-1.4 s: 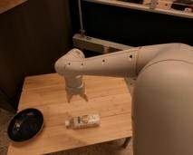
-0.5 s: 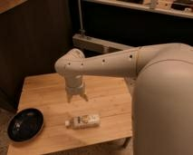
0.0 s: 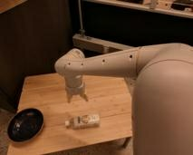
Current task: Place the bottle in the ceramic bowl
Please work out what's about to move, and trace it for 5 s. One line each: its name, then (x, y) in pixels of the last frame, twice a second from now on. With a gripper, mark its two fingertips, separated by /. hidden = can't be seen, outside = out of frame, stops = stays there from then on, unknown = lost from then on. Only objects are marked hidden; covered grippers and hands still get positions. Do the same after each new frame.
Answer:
robot's right gripper: (69, 101)/(87, 99) (69, 101)/(87, 99) (68, 99)/(86, 94) (70, 100)/(82, 86) (71, 100)/(81, 85) (74, 103)/(80, 87) (73, 116)/(76, 98) (75, 126)/(76, 107) (77, 129)/(78, 110) (78, 128)/(78, 110) (78, 127)/(78, 110)

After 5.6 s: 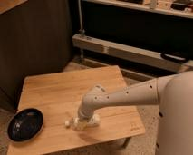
clear plastic bottle with white cap: (83, 122) (83, 122) (81, 122) (70, 116) (54, 110) (43, 109) (33, 110) (26, 112) (23, 115) (20, 118) (20, 121)
robot's right gripper: (78, 129)/(77, 112) (76, 129)/(76, 114) (73, 124)/(72, 119) (61, 114)/(61, 113) (44, 108)/(44, 107) (30, 107)/(30, 106) (23, 110)/(23, 109) (16, 112)/(16, 111) (8, 117)/(8, 116) (6, 126)/(4, 117) (10, 134)/(6, 114)

